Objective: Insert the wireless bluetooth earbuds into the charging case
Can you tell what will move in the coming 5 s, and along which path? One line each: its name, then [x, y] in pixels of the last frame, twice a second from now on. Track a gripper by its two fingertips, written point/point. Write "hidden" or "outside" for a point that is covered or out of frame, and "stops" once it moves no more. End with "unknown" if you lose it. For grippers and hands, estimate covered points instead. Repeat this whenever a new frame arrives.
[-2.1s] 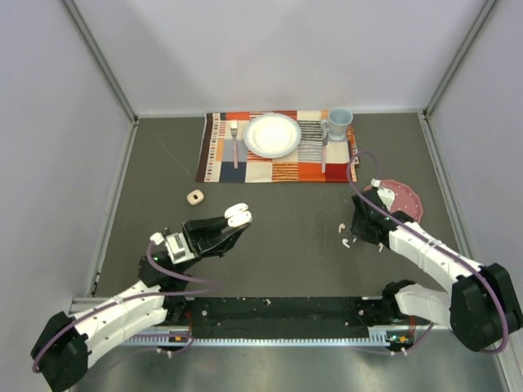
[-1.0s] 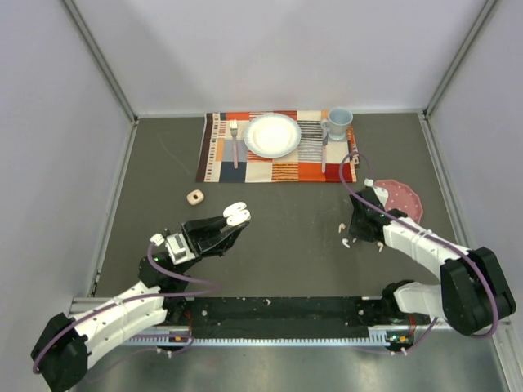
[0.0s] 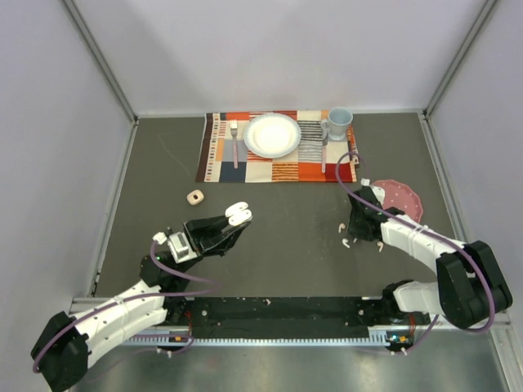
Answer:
white charging case: [239, 214] [239, 214] [239, 213] [238, 212] [242, 212] [249, 209] [251, 210] [256, 211] [258, 210] [256, 208] [254, 208]
white earbud: [355, 238] [355, 238] [355, 238] hidden hidden hidden [302, 196] [284, 197] [274, 198] [268, 201] [262, 202]
robot's left gripper: [244, 211]/[249, 220] [245, 211]/[250, 220] [245, 211]/[249, 220] [244, 210]/[249, 219] [247, 210]/[251, 218] [253, 209]/[258, 217] [255, 210]/[260, 218] [259, 211]/[263, 219] [263, 210]/[267, 218] [259, 207]/[263, 215] [258, 207]/[263, 215]
robot's right gripper: [352, 233]/[360, 235] [354, 233]/[359, 234] [355, 233]/[358, 233] [357, 222]/[360, 223] [346, 214]/[349, 214] [336, 202]/[339, 201] [301, 195]/[305, 193] [280, 196]/[284, 193] [271, 196]/[275, 194] [265, 200]/[268, 198] [261, 202]/[264, 199]

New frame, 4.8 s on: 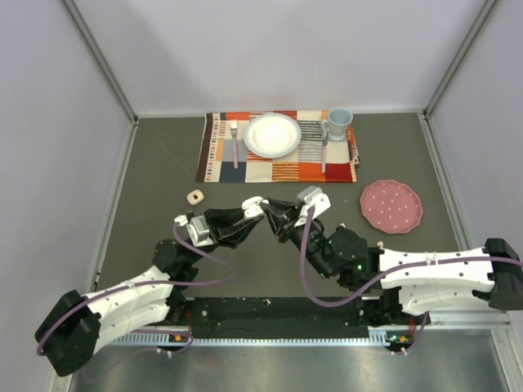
white charging case: [253, 207] [254, 208] [254, 209] [253, 212] [253, 212] [251, 210] [247, 207] [244, 207] [241, 206] stops
white earbud: [264, 202] [259, 204] [258, 205] [259, 208] [259, 212] [257, 212] [253, 210] [249, 209] [246, 208] stops
robot's left gripper: [258, 207]/[262, 215] [259, 208]/[263, 216] [258, 208]/[262, 216] [257, 211]/[261, 219] [257, 211]/[261, 219] [256, 210]/[260, 217] [251, 206]/[256, 214] [248, 206]/[253, 213] [244, 205]/[249, 212] stops
robot's right gripper: [263, 201]/[266, 199] [257, 203]/[261, 201] [259, 202]/[263, 199] [257, 207]/[261, 204] [258, 212]/[261, 209] [250, 218]/[275, 196] [297, 191]/[328, 177] [331, 192]/[360, 199] [318, 216]/[346, 219] [330, 233]/[358, 234] [326, 238]/[352, 240]

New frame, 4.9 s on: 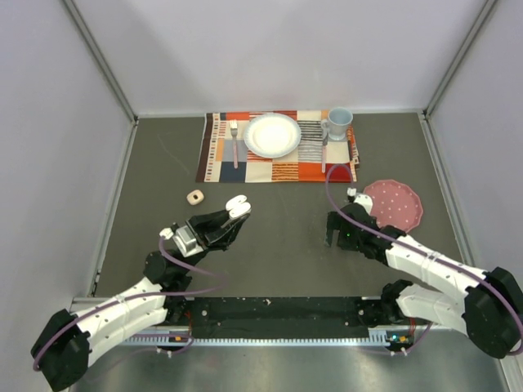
robot's right gripper: [327, 238]/[353, 241] [323, 238]/[348, 240] [323, 238]/[348, 243] [323, 242]/[345, 247] [325, 239]/[345, 243] [335, 230]/[358, 238] [339, 233]/[357, 240] [341, 236]/[353, 241] stops

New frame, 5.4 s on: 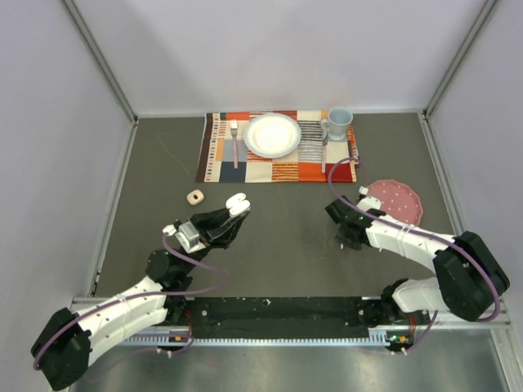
robot's right gripper: [343, 238]/[350, 242] [344, 238]/[349, 241] [343, 238]/[349, 241] [343, 238]/[349, 240] [344, 238]/[349, 241] [340, 238]/[348, 241] [341, 238]/[348, 241] [342, 239]/[347, 241] [343, 240]/[347, 241] [343, 237]/[346, 238] [341, 221]/[344, 221]

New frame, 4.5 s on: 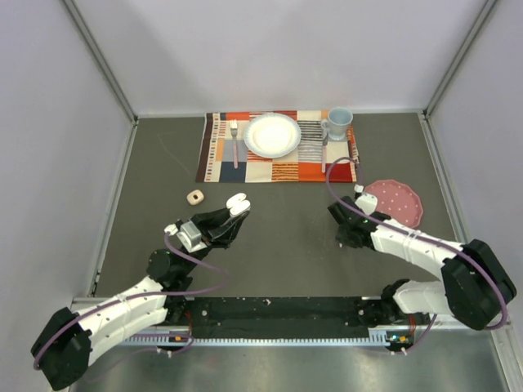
white charging case: [239, 204] [240, 205] [244, 206] [250, 208] [254, 209] stops
white earbud: [244, 206] [246, 206] [250, 208] [255, 210] [260, 211] [261, 212] hidden hidden hidden hidden hidden
white earbud: [341, 243] hidden [330, 210] [310, 197] [288, 197] [273, 200] [261, 203] [252, 211] [248, 216] stops
robot's left gripper: [242, 203]/[248, 210] [243, 204]/[249, 210] [247, 206]/[252, 212] [252, 207]/[257, 213] [258, 208]/[262, 215] stops
robot's right gripper: [343, 238]/[346, 239] [341, 222]/[344, 223] [334, 202]/[337, 202] [316, 188]/[319, 187] [289, 192]/[292, 191] [274, 197]/[276, 196] [262, 200]/[264, 198] [254, 207]/[256, 205] stops

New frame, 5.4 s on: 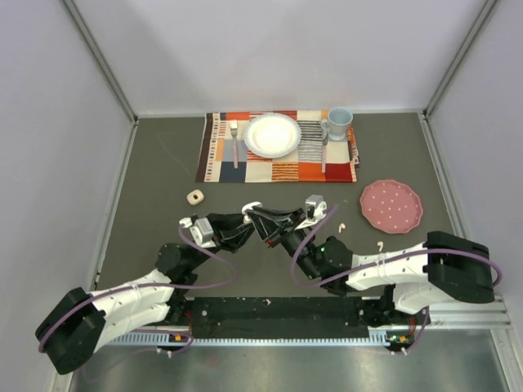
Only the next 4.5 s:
white charging case: [253, 212] [251, 213] [251, 213] [248, 211] [245, 212] [241, 214] [243, 217] [251, 221] [258, 225] [259, 225]
white earbud: hidden hidden hidden [253, 213] [250, 214] [247, 216] [250, 219] [257, 224] [264, 228] [265, 227]
white earbud: [248, 216] [246, 219] [246, 219] [244, 216] [241, 218] [238, 220] [241, 223] [248, 227] [254, 230] [255, 229]
robot's left gripper: [257, 212]/[261, 219] [255, 212]/[259, 220] [255, 213]/[259, 220] [253, 211]/[257, 218] [250, 209]/[255, 216] [245, 209]/[250, 216] [255, 220]/[259, 229] [261, 224]/[264, 233] stops
robot's right gripper: [249, 209]/[251, 208] [249, 212]/[251, 210] [249, 213]/[251, 211] [247, 216]/[255, 211] [250, 215]/[266, 203] [253, 192]/[281, 182] [266, 191]/[293, 183] [256, 203]/[281, 195] [256, 201]/[280, 195] [252, 204]/[277, 197]

